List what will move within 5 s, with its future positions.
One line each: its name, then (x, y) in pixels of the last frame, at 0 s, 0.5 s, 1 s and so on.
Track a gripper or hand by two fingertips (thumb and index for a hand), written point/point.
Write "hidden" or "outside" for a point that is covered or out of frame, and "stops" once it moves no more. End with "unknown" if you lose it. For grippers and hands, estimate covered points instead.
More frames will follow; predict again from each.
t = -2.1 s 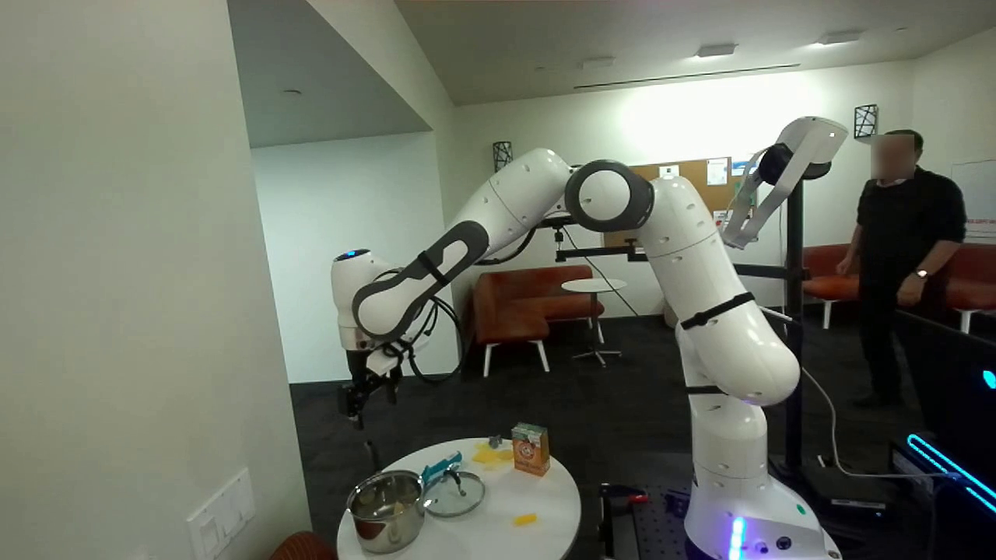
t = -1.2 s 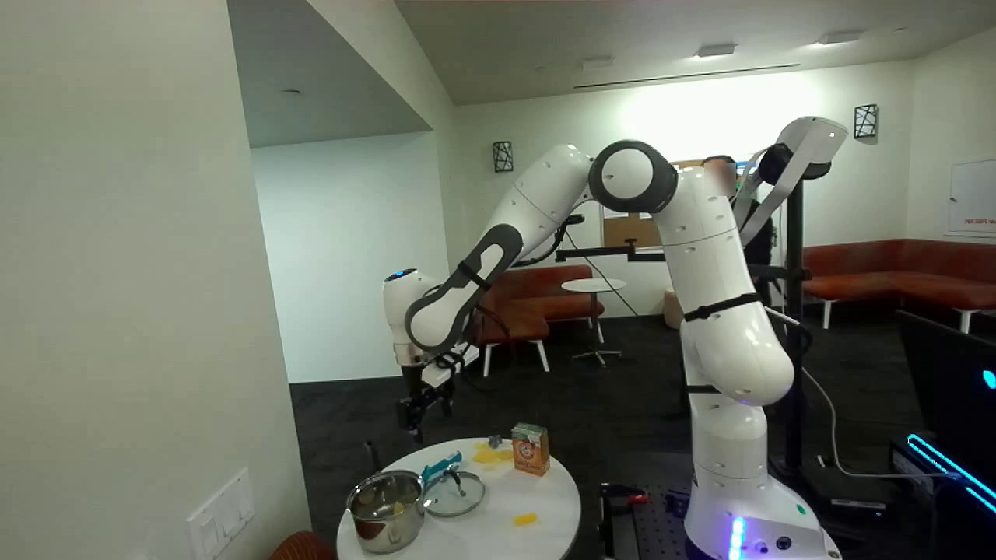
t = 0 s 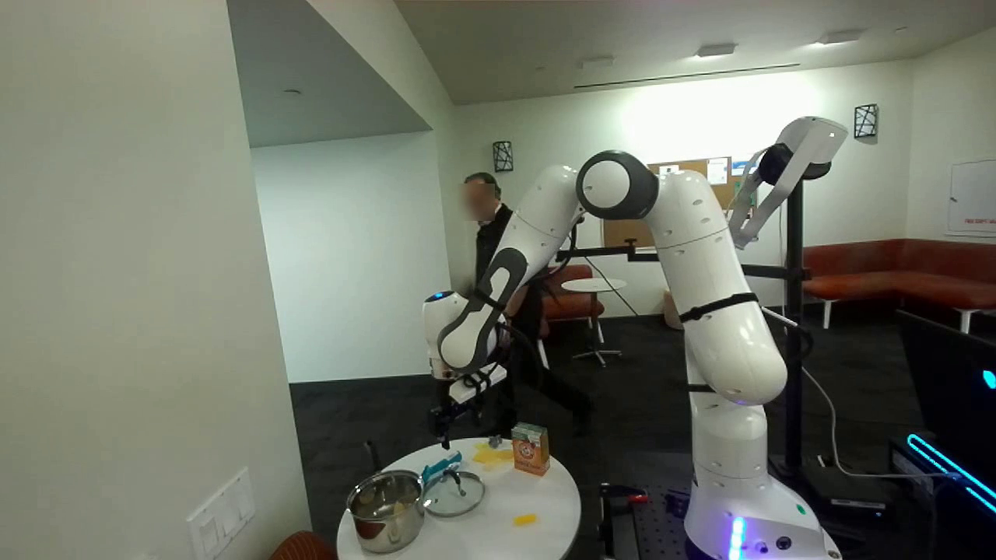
human hand on the right: (503, 319)/(506, 325) (399, 349)/(405, 355) outside outside outside outside outside outside outside outside outside
gripper: (474, 428)/(447, 447) (472, 431)/(444, 449) (479, 428)/(452, 446) (479, 428)/(452, 446) (475, 438)/(451, 457) (472, 449)/(451, 468) (469, 456)/(450, 476) (469, 460)/(451, 479) (466, 470)/(459, 479) stops

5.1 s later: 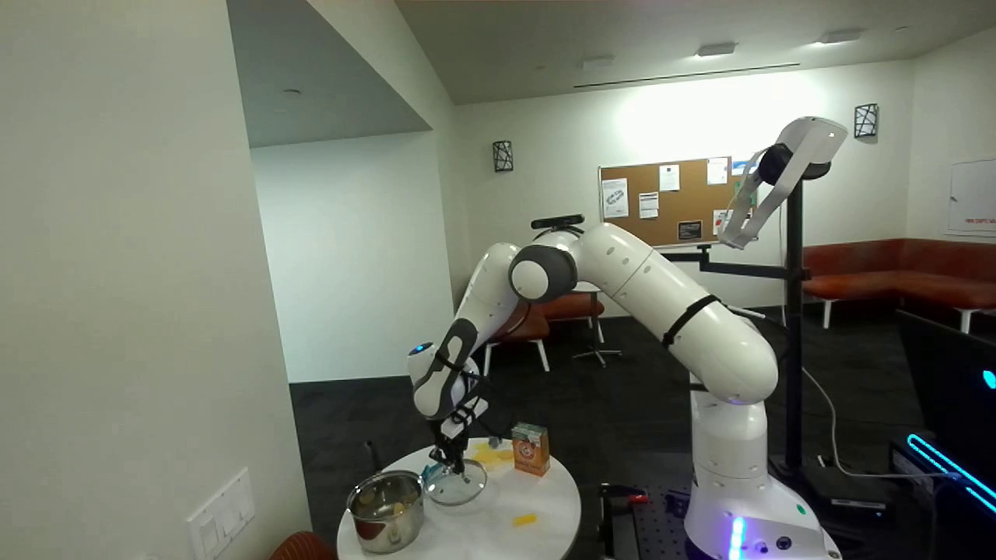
glass pot lid: (454, 482) (453, 454) (444, 430) (423, 421) (408, 436) (403, 449) (400, 457) (399, 468) (398, 473) (396, 474) (391, 478)
gripper: (461, 468)/(457, 472) (459, 444)/(455, 447) (448, 421)/(444, 423) (428, 409)/(423, 411) (414, 425)/(410, 428) (410, 436)/(406, 438) (408, 444)/(403, 447) (406, 453)/(402, 456) (406, 457)/(402, 460) (404, 458)/(401, 462) (400, 463)/(396, 467)

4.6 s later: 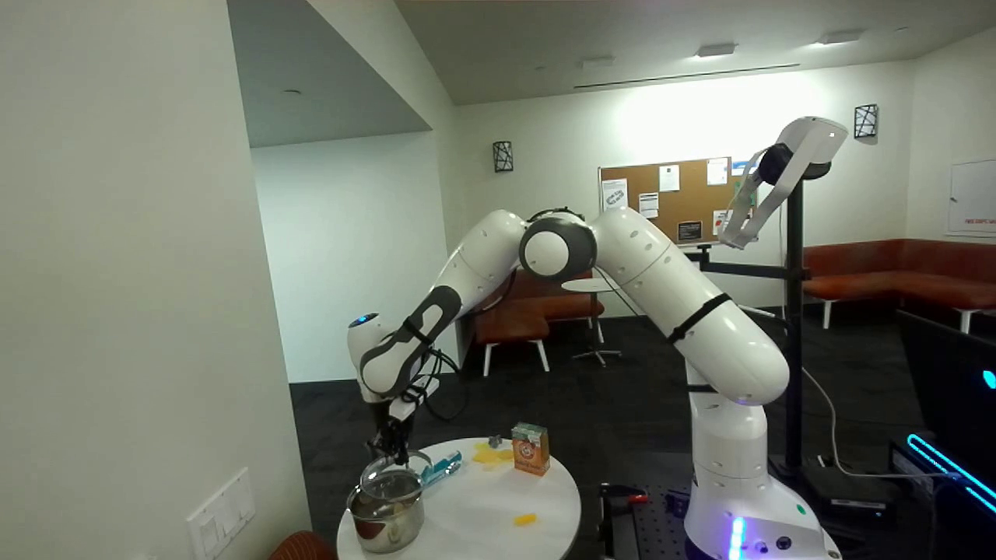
glass pot lid: (395, 474) (390, 480) (387, 486) (386, 489) stops
gripper: (403, 459)/(400, 463) (399, 464)/(395, 468) (396, 470)/(393, 474) (393, 472)/(390, 476) (392, 475)/(389, 479) (392, 475)/(389, 480) (394, 472)/(385, 484) (393, 458)/(372, 482) (384, 427)/(360, 449) (401, 392)/(373, 411) (435, 388)/(408, 408)

